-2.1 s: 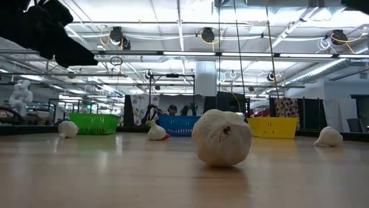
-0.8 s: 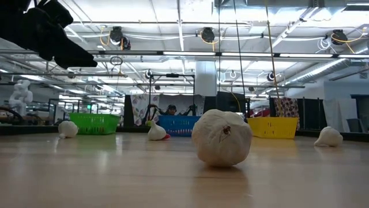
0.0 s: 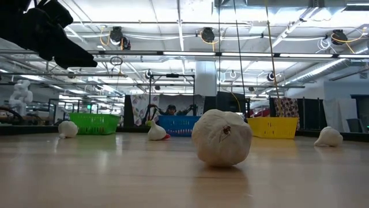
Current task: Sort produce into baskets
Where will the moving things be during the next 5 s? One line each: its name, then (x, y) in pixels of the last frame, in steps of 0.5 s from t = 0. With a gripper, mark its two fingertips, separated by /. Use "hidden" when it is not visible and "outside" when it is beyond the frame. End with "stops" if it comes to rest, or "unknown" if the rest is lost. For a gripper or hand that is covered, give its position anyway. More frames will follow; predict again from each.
small orange carrot: hidden hidden hidden hidden (194, 83) (192, 96) (191, 104) hidden hidden hidden hidden
robot's right gripper: outside outside outside (258, 89)/(261, 90) (191, 80)/(193, 81) (188, 94)/(190, 96) (188, 102)/(190, 103) (187, 102)/(192, 104) (179, 96)/(183, 99) (141, 39)/(145, 45) outside

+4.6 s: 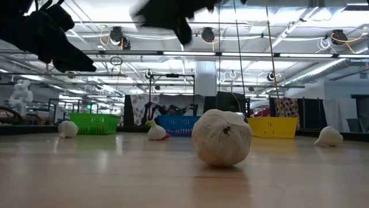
robot's left gripper: (96, 70)/(93, 64) (96, 73)/(93, 67) (93, 78)/(89, 70) (59, 16)/outside outside outside outside outside outside outside outside
robot's right gripper: (131, 19)/(135, 27) outside outside outside outside outside outside outside outside outside outside/(38, 9)

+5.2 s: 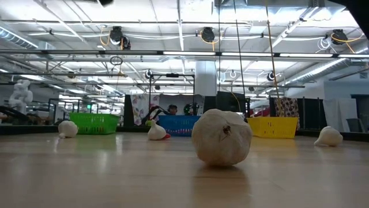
small orange carrot: hidden (7, 11) (9, 7) (8, 11) (9, 14) (100, 68) (134, 82) (169, 96) (176, 99) (183, 102) (188, 103)
robot's left gripper: outside outside outside (4, 22)/outside (12, 24)/(3, 19) (45, 50)/(17, 42) (48, 82)/(22, 82) (96, 87)/(81, 78) (103, 50)/(86, 33) (111, 25)/(93, 6) (119, 38)/(104, 22)
robot's right gripper: outside outside outside/(36, 11) (22, 2)/(35, 10) (32, 11)/(33, 11) (108, 59)/(108, 59) (155, 84)/(155, 84) (171, 92)/(171, 92) (185, 94)/(185, 94) (188, 99)/(188, 99) (188, 99)/(189, 100)

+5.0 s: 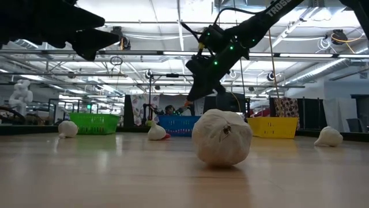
red chili pepper: (163, 136) (163, 136) (163, 136) (163, 136) (162, 136) (161, 136) (161, 137) (159, 131) (163, 118) (183, 108) hidden
pointed garlic bulb: (156, 132) (156, 132) (156, 132) (156, 132) (155, 132) (151, 133) stops
robot's left gripper: (119, 38)/(104, 22) (119, 39)/(104, 23) (117, 46)/(103, 32) (118, 45)/(103, 29) (118, 44)/(104, 29) (118, 44)/(103, 28) (118, 44)/(103, 28) (117, 46)/(103, 31) stops
robot's right gripper: (188, 99)/(189, 100) (187, 99)/(190, 101) (174, 92)/(176, 95) (164, 113)/(171, 114) (155, 124)/(162, 125) (155, 129)/(162, 131) (156, 137)/(163, 137) (160, 137)/(162, 137) (164, 103)/(164, 103) (184, 108)/(185, 108) (182, 108)/(188, 109)

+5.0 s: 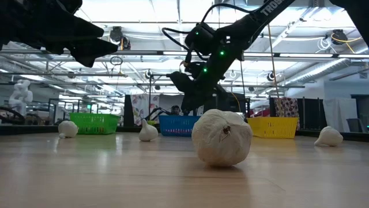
white garlic bulb: (330, 138) (330, 138) (330, 138) (330, 138) (330, 138) (330, 138) (330, 138) (329, 138) (325, 134) (302, 115) (268, 98)
robot's left gripper: (117, 48)/(103, 33) (117, 49)/(103, 34) (117, 52)/(102, 37) (116, 56)/(101, 41) stops
robot's right gripper: (182, 108)/(188, 109) (197, 84)/(202, 87) (254, 85)/(258, 85) (290, 95)/(298, 95) (336, 112)/(335, 111) (339, 117)/(330, 115) (327, 127)/(328, 121) (332, 150)/(337, 144) (331, 149)/(333, 147) (297, 116)/(298, 115) (271, 107)/(276, 105)

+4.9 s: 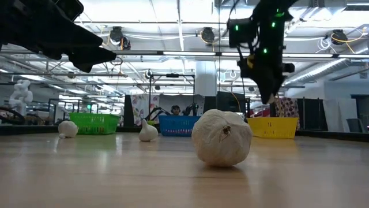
round garlic bulb: (222, 138) (222, 138) (222, 138) (222, 138) (222, 138) (222, 138) (225, 138) (228, 138) (217, 92) (223, 74) (257, 98)
robot's left gripper: (116, 56)/(102, 42) (114, 61)/(100, 48) (114, 61)/(101, 48) (115, 61)/(101, 49) (115, 60)/(101, 47) (115, 59)/(102, 46) (115, 59)/(102, 46) (115, 59)/(102, 46) (115, 59)/(102, 46) (115, 61)/(101, 48) (114, 65)/(100, 53)
robot's right gripper: (267, 103)/(271, 101) (267, 110)/(273, 108) (264, 112)/(276, 108) (243, 94)/(255, 102) (234, 37)/(224, 72) (244, 129)/(189, 111) (230, 142)/(184, 126) (232, 177)/(189, 154) (187, 100)/(175, 95) (232, 87)/(227, 84) (254, 106)/(257, 104)

